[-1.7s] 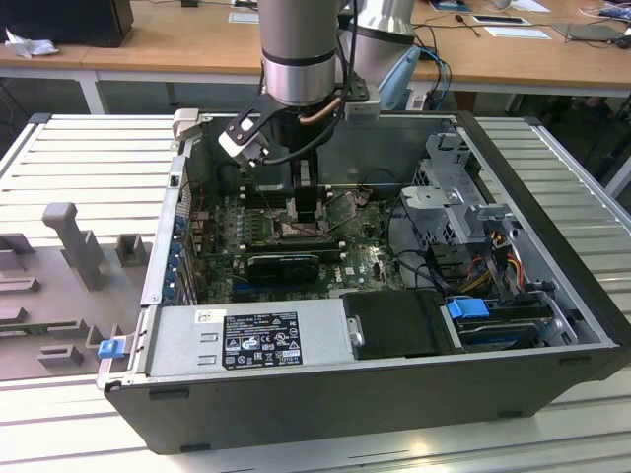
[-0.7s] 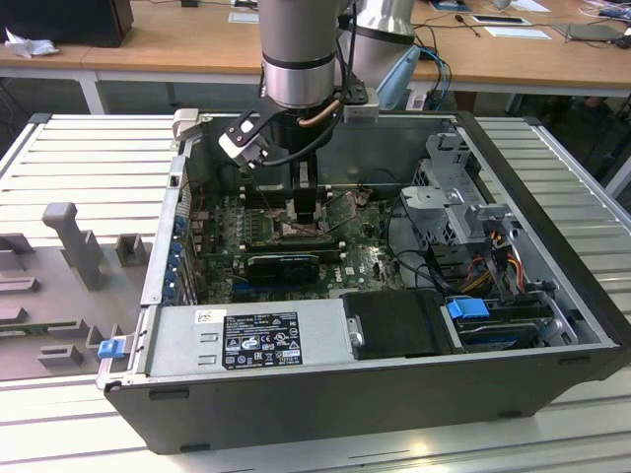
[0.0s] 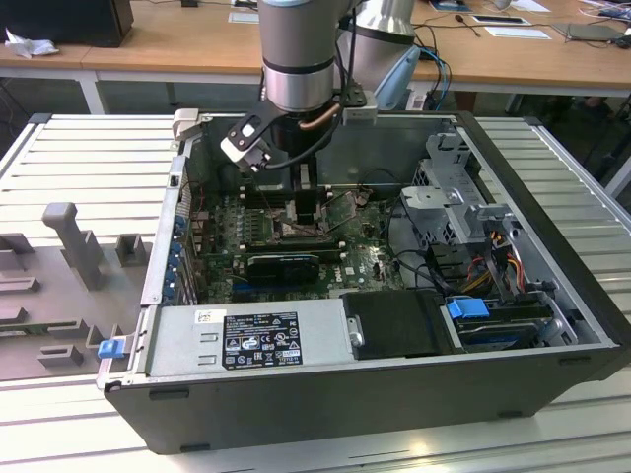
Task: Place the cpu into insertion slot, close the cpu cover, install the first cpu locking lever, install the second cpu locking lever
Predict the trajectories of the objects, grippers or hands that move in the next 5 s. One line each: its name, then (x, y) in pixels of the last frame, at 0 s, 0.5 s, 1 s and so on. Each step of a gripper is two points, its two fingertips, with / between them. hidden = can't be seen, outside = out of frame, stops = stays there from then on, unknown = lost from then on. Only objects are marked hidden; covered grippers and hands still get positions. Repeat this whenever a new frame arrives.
square silver CPU: (304, 211) (303, 211) (303, 211) (303, 211) (303, 211) (302, 215) (300, 220) stops
gripper: (305, 224)/(303, 204) (305, 223)/(303, 203) (305, 223)/(303, 203) (305, 223)/(303, 203) (304, 223)/(302, 203) (304, 227)/(302, 207) (301, 230)/(300, 211) (300, 234)/(299, 215) stops

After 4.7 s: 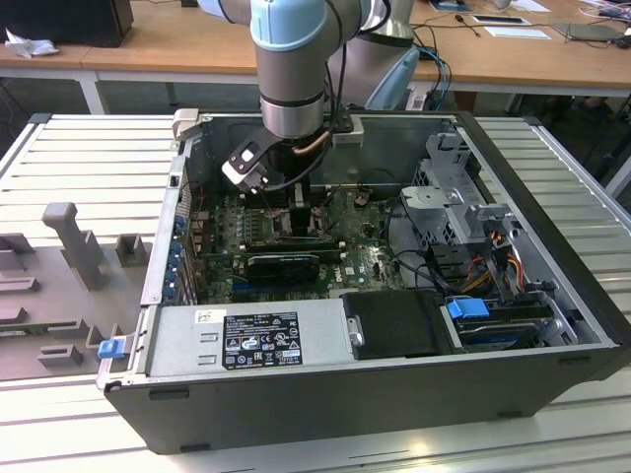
gripper: (300, 236)/(298, 216) (299, 237)/(298, 217) (299, 237)/(298, 217) (300, 237)/(298, 215) (301, 237)/(299, 214) (301, 237)/(299, 214) (302, 232)/(299, 210) (301, 224)/(300, 215) (301, 217)/(301, 217) stops

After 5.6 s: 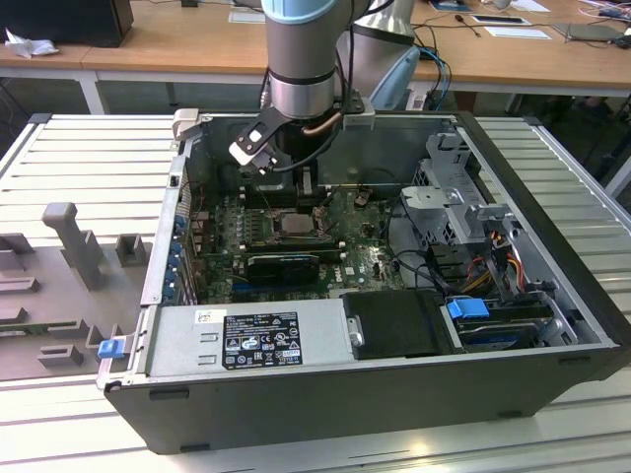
gripper: (305, 214)/(305, 214) (305, 211)/(305, 211) (305, 210)/(305, 210) (306, 208)/(306, 208) (306, 207)/(306, 206) (306, 205)/(306, 205) stops

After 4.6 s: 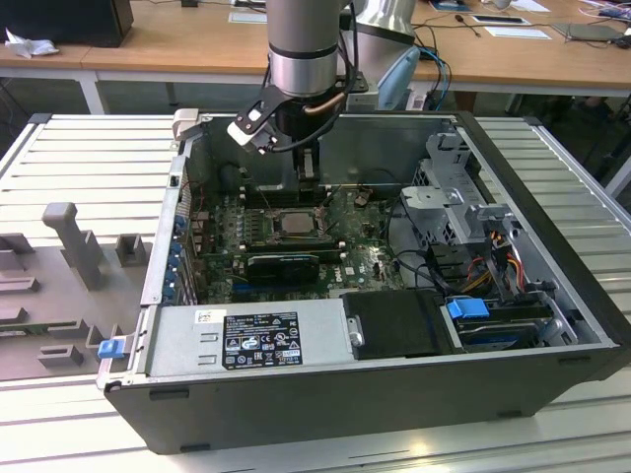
gripper: (306, 201)/(306, 200) (306, 200)/(306, 200) (306, 199)/(306, 199) (307, 197)/(306, 197) (307, 194)/(307, 194) (307, 190)/(307, 190) (307, 189)/(307, 189) (307, 187)/(307, 187) (307, 186)/(307, 185) (308, 183)/(308, 183) (308, 179)/(308, 179)

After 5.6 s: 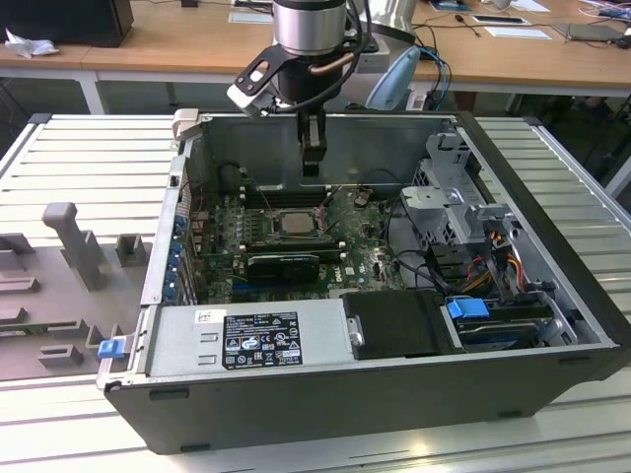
gripper: (311, 176)/(311, 175) (311, 172)/(311, 172) (311, 172)/(311, 172) (313, 172)/(313, 171) (318, 172)/(318, 171) (323, 172)/(323, 171) (329, 172)/(329, 171) (335, 171)/(335, 171) (339, 171)/(339, 171) (342, 171)/(342, 171) (345, 171)/(345, 171)

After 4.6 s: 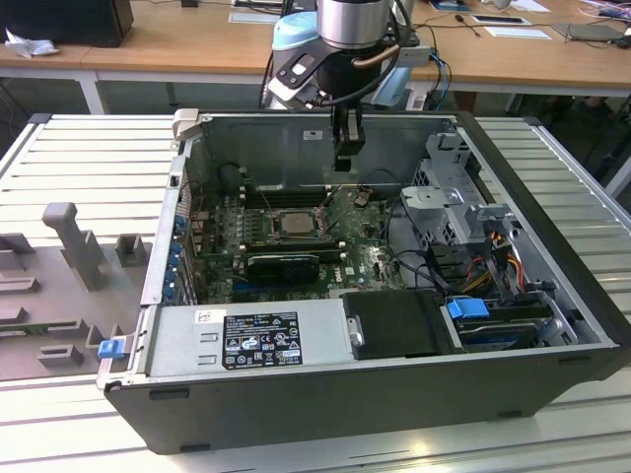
gripper: (342, 171)/(342, 171) (346, 171)/(346, 171) (350, 171)/(350, 171) (353, 171)/(353, 171) (355, 171)/(355, 171) (357, 171)/(357, 171) (360, 172)/(360, 171) (361, 176)/(361, 176) (361, 179)/(361, 178) (361, 181)/(361, 181) (360, 185)/(359, 185)

